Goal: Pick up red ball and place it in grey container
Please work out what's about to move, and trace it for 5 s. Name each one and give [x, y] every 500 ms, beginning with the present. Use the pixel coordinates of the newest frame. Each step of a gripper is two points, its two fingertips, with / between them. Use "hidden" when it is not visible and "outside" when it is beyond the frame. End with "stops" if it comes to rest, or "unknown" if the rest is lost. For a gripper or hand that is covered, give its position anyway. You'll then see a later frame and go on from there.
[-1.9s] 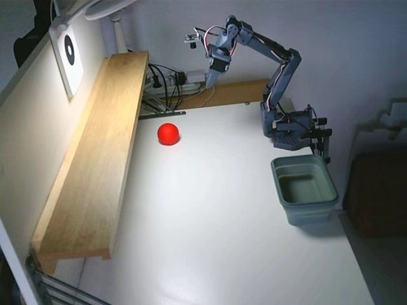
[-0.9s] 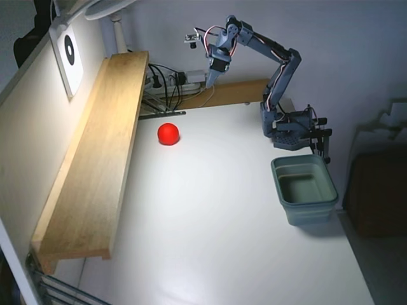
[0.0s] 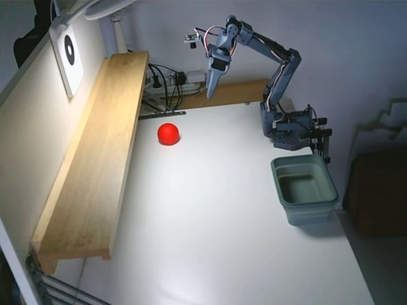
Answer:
gripper: [208, 89]/[207, 101] [210, 81]/[203, 93] [210, 81]/[203, 93] [216, 93]/[209, 105] [219, 113]/[212, 125] [220, 123]/[213, 136] [208, 131]/[201, 144] [193, 135]/[186, 148] [176, 136]/[168, 149] [168, 135]/[159, 148] [167, 137]/[161, 145]

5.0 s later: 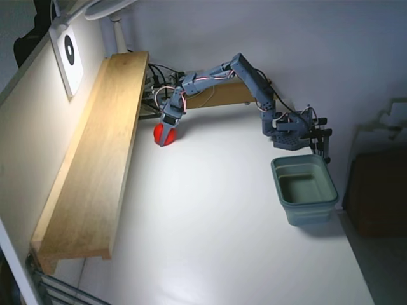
red ball: [165, 134] [164, 127] [163, 119] [163, 118] [166, 120] [175, 116] [186, 112] [199, 107] [206, 104] [207, 101] [206, 96]
gripper: [167, 137]/[161, 145] [169, 134]/[163, 143] [166, 122]/[160, 130] [165, 121]/[159, 130] [167, 123]/[161, 131] [177, 120]/[172, 128] [188, 116]/[183, 125] [199, 112]/[194, 120] [207, 108]/[202, 117] [208, 107]/[204, 115] [206, 97]/[201, 105]

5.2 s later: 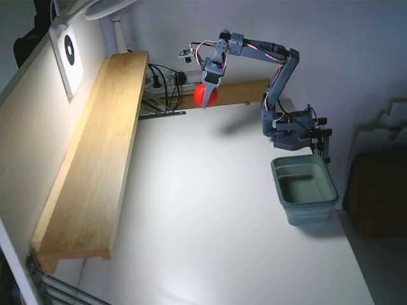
red ball: [205, 95] [213, 110] [237, 119] [266, 127] [277, 132] [284, 136] [289, 140] [293, 145] [299, 162] [307, 189] [307, 194]
gripper: [205, 101]/[201, 109] [207, 117]/[212, 125] [223, 130]/[237, 137] [256, 140]/[277, 143] [277, 142]/[299, 142] [277, 146]/[300, 146] [284, 152]/[307, 152] [285, 157]/[309, 156] [286, 159]/[318, 159] [286, 159]/[320, 158] [271, 158]/[302, 160]

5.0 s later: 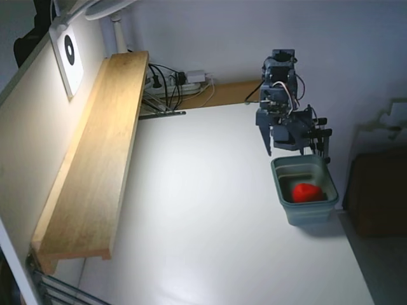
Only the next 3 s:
red ball: [307, 194] [299, 191] stops
gripper: [271, 158]/[302, 160] [241, 147]/[262, 152] [215, 128]/[224, 133] [205, 107]/[207, 110] [206, 94]/[206, 94] [207, 89]/[207, 89] [208, 89]/[208, 89]

